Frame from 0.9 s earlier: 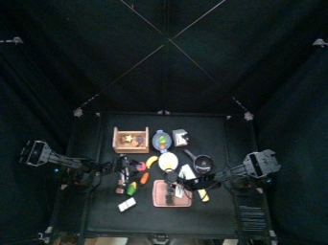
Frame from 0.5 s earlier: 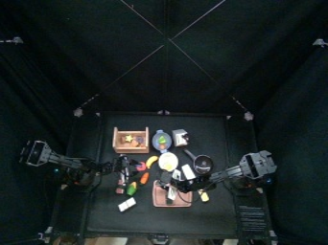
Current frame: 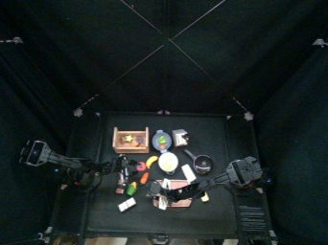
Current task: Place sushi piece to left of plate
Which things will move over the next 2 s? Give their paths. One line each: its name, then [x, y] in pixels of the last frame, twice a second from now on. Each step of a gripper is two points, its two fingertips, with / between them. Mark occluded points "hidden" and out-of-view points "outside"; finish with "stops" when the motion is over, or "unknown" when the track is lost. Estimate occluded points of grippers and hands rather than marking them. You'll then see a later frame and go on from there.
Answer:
right gripper: [156, 185]/[154, 196] [155, 191]/[153, 203] [156, 191]/[154, 203] [158, 192]/[156, 203] [159, 192]/[157, 203]

